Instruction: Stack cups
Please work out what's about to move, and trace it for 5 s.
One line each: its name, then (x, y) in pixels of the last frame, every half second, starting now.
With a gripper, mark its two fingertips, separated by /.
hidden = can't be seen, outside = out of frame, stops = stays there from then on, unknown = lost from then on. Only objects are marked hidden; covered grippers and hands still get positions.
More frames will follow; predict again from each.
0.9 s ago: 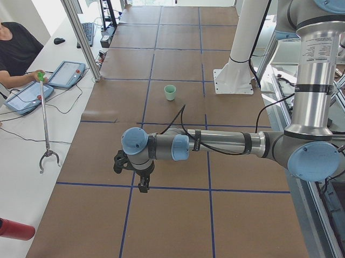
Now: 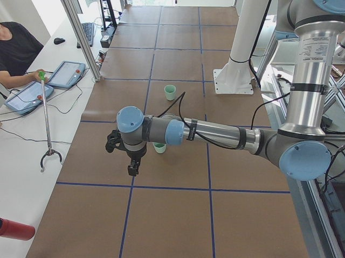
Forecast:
light green cup: (160, 146) (160, 146) (160, 146) (160, 146) (160, 146) (159, 142) (159, 137) (159, 132) (160, 115) (163, 95) (165, 81)
robot gripper: (132, 176)/(134, 171) (141, 170)/(142, 164) (149, 165)/(151, 156) (157, 160)/(158, 148) (157, 158)/(158, 147) (156, 153)/(158, 143) (157, 147)/(158, 138) (157, 141)/(158, 133) (160, 123)/(160, 116) (164, 100)/(162, 94) (168, 84)/(165, 79)

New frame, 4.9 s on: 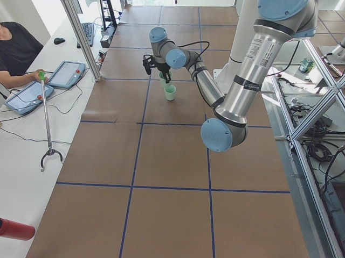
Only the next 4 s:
light green cup: (164, 80) (167, 83) (169, 87) hidden hidden hidden (170, 90) stops
robot gripper: (168, 83)/(164, 78) (170, 86)/(166, 82) (172, 88)/(167, 85) (164, 98)/(162, 95) (155, 109)/(155, 105) (146, 123)/(147, 119) (131, 160)/(134, 155) (130, 187)/(132, 183) (135, 197)/(136, 192)

